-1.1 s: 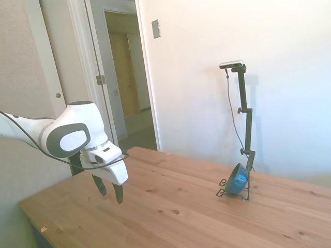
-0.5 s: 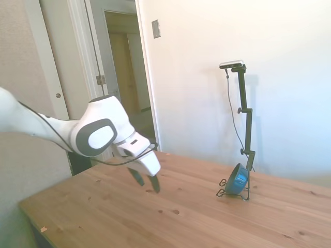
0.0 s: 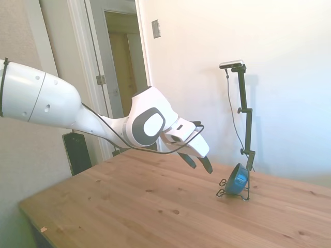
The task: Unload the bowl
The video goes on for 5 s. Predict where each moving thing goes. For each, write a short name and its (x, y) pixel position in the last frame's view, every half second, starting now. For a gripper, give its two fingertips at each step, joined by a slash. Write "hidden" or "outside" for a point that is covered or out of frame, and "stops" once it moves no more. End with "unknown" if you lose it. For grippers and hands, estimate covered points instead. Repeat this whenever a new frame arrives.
blue bowl: (237, 179) (237, 179) (237, 179) (237, 179) (237, 179) (236, 179) (237, 173) (197, 162) (163, 181) (166, 184) (169, 186)
gripper: (210, 171)/(195, 166) (242, 174)/(226, 170) (251, 176)/(235, 173) (252, 176)/(237, 173) (248, 176)/(238, 174) (246, 176)/(241, 175) (243, 174)/(242, 173) (207, 160)/(207, 160) (175, 182)/(175, 182) (179, 188)/(179, 188) (181, 186)/(180, 185)

